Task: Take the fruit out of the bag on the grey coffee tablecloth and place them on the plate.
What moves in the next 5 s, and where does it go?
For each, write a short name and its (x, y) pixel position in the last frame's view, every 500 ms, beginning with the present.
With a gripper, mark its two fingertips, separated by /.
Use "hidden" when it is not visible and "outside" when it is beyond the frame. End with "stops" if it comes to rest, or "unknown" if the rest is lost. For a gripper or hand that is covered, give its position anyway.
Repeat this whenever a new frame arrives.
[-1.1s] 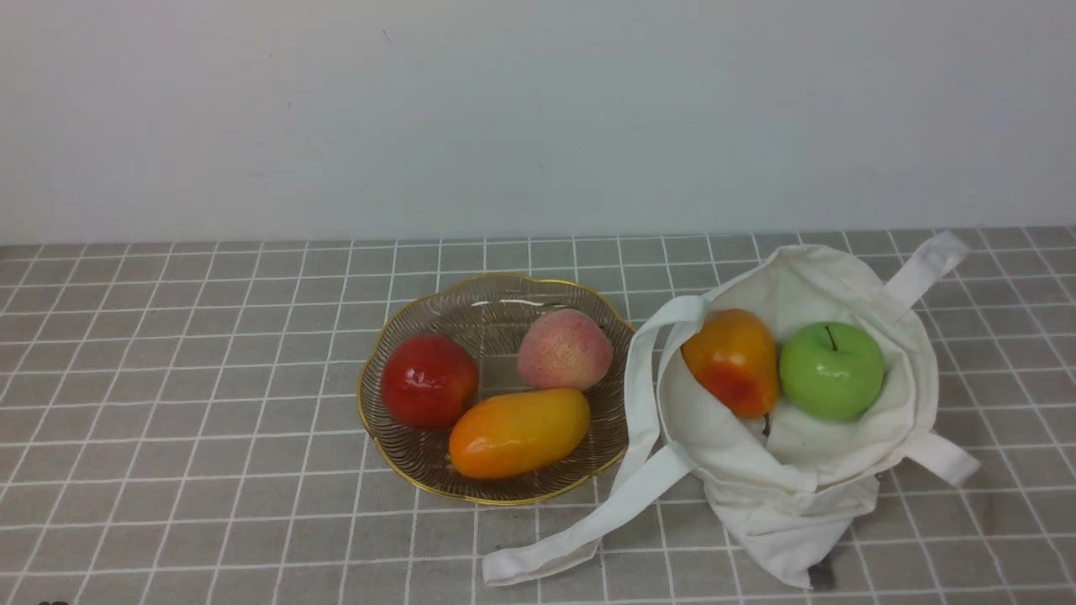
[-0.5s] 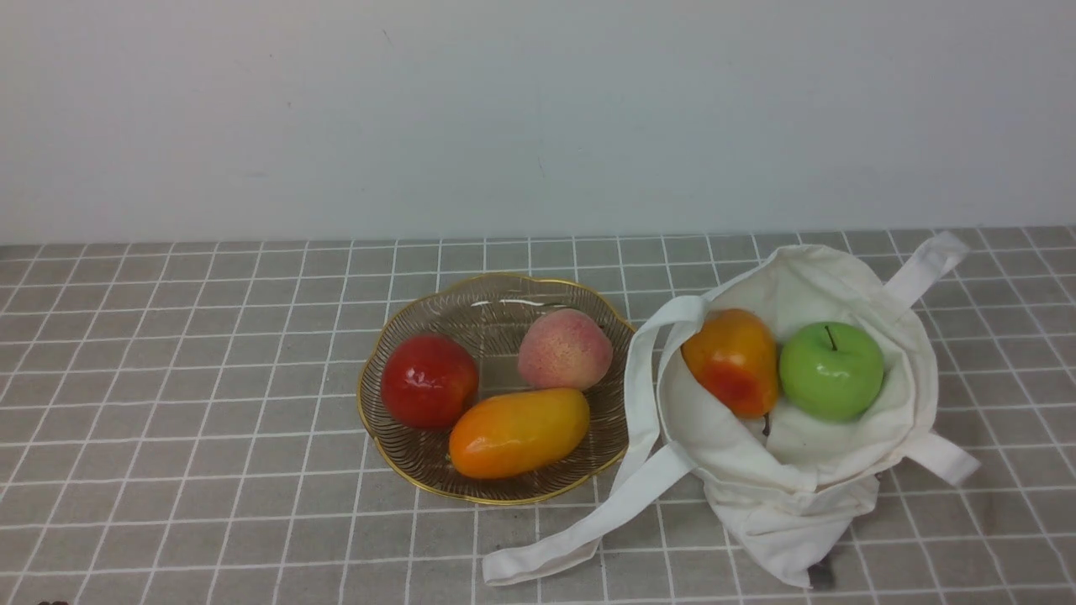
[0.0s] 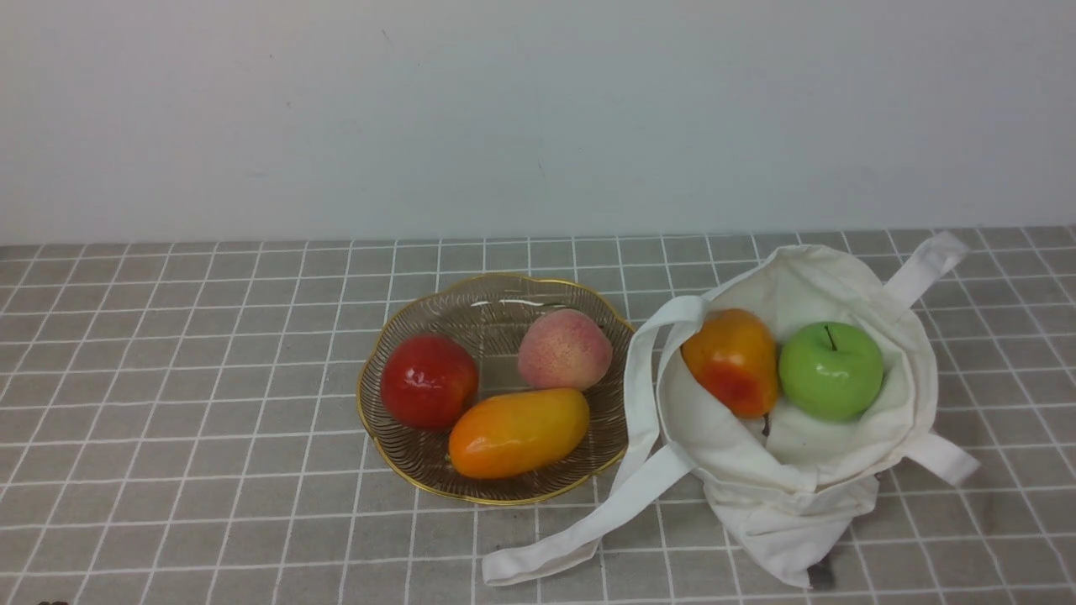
green apple: (831, 371) (831, 371) (831, 371) (831, 371) (831, 371) (831, 371) (829, 368) (845, 359) (811, 343) (591, 310) (527, 334)
robot's right gripper: outside outside outside (1062, 414)/(1062, 414) (809, 405)/(852, 392) (789, 387)/(873, 366) (805, 378)/(892, 365) (803, 371)/(880, 360) (866, 334)/(960, 330) (591, 323)/(662, 299) (486, 319)/(545, 298)

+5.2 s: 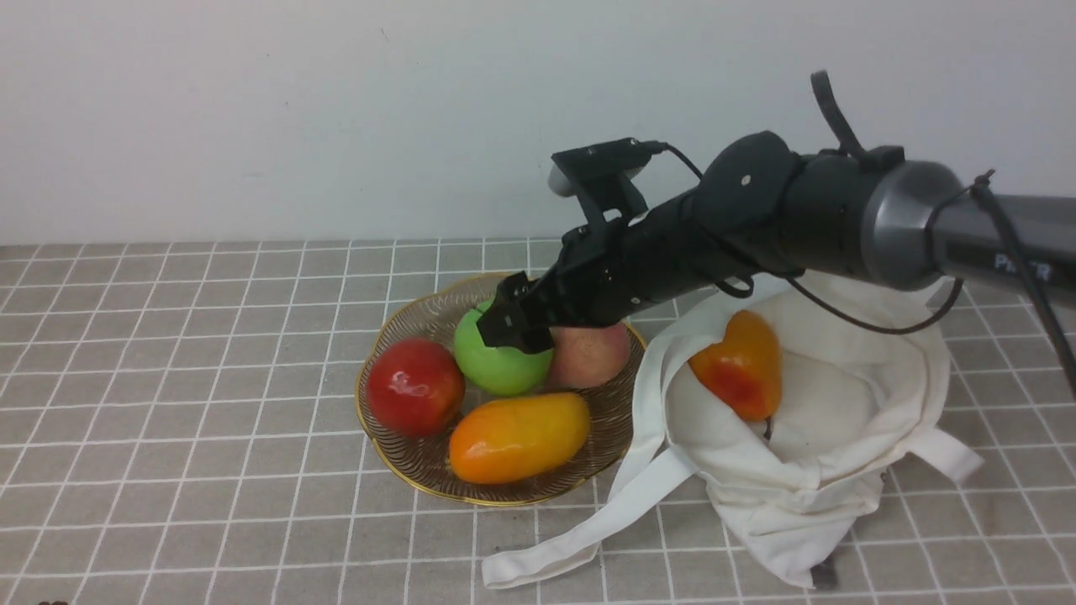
green apple: (503, 348) (517, 340) (531, 316) stops
robot's right gripper: (488, 331)/(551, 303) (513, 326)/(563, 289) (748, 139)/(749, 139) outside outside outside outside outside outside stops

